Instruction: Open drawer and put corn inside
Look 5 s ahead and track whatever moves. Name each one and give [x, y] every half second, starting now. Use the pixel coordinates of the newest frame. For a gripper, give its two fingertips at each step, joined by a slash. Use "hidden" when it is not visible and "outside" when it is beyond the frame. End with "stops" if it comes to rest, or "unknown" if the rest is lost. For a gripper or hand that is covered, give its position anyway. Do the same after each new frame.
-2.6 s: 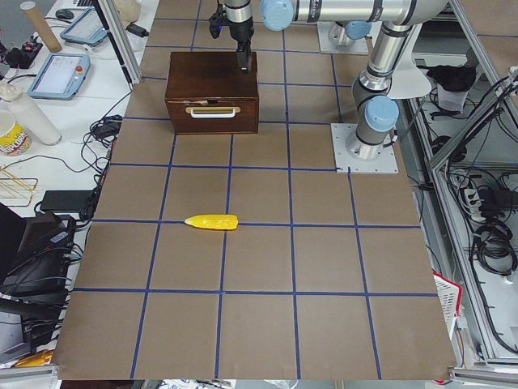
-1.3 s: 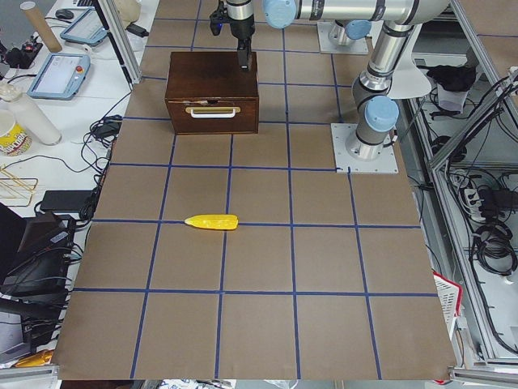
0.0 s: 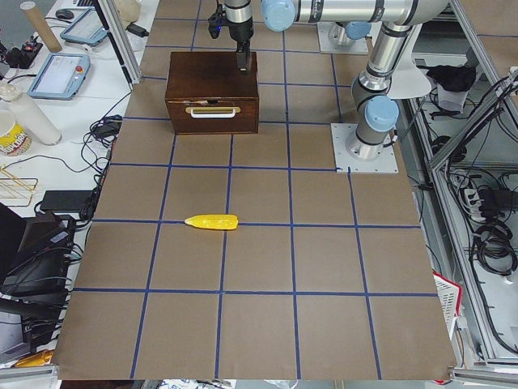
robot's left gripper: [245, 74]/[247, 57] [246, 71]/[248, 54] [246, 70]/[248, 54] [241, 79]/[242, 62] [232, 99]/[231, 80] [219, 121]/[220, 99] [210, 128]/[212, 106] [206, 131]/[210, 109] [209, 133]/[212, 111] stops

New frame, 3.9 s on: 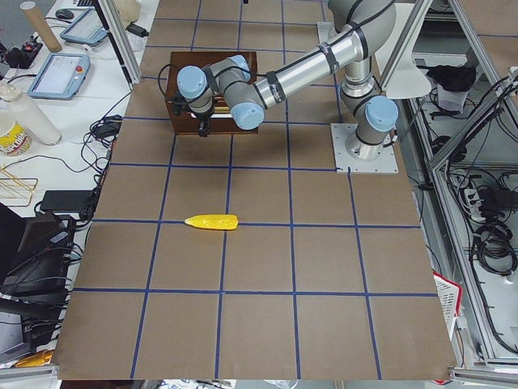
robot's left gripper: [207, 132]/[211, 110] [210, 133]/[213, 111] [211, 133]/[213, 112] [211, 134]/[214, 112] [212, 136]/[214, 114] [212, 137]/[215, 116] [211, 138]/[214, 117] [211, 139]/[214, 118] [211, 141]/[214, 120] [209, 142]/[213, 121] [208, 147]/[212, 125]

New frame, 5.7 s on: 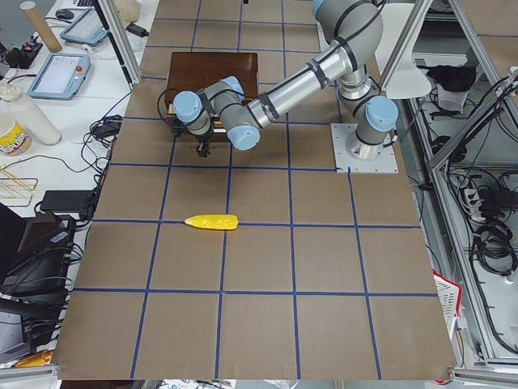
wooden drawer with white handle: [212, 116] [212, 118] [211, 120] [211, 122] [211, 123] stops
robot's left gripper: [208, 152]/[213, 131] [209, 156]/[214, 134] [208, 159]/[213, 137] [206, 162]/[211, 141] [204, 166]/[211, 145] [204, 167]/[210, 145] [204, 167]/[210, 146] [204, 170]/[211, 148] [204, 168]/[210, 146] [203, 180]/[209, 156] [211, 207]/[213, 183]

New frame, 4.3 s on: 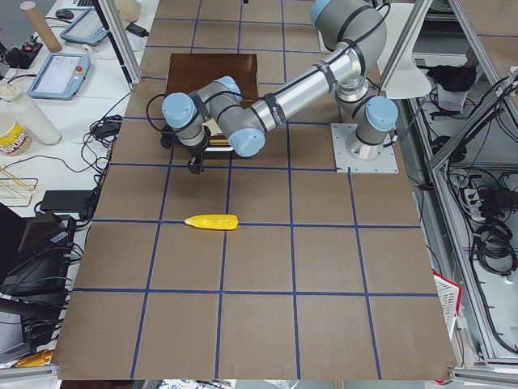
yellow corn cob: [213, 222] [213, 222] [213, 222] [213, 222] [211, 218] [207, 211] [203, 204] [197, 168] [191, 131] [194, 116] [203, 112]
robot's left gripper: [201, 170]/[208, 148] [209, 199]/[213, 175] [211, 216]/[212, 193] [212, 228]/[213, 205] [211, 233]/[213, 211] [211, 226]/[212, 217] [204, 208]/[204, 202] [190, 167]/[192, 161] [187, 134]/[188, 128] [196, 110]/[196, 104] [203, 115]/[203, 110]

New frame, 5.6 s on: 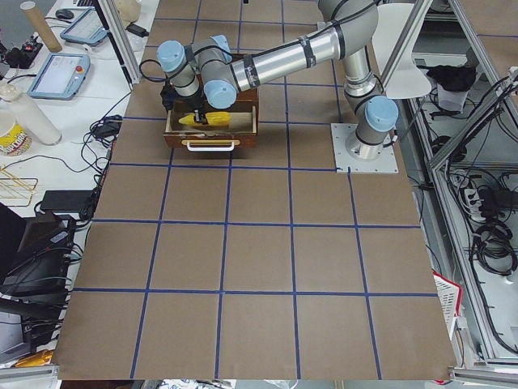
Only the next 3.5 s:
robot's left gripper: [206, 123]/[206, 118] [205, 126]/[205, 111] [203, 120]/[203, 100] [205, 101]/[205, 81] [215, 71]/[218, 55] [229, 68]/[233, 52] [235, 72]/[237, 56] [238, 73]/[240, 56]

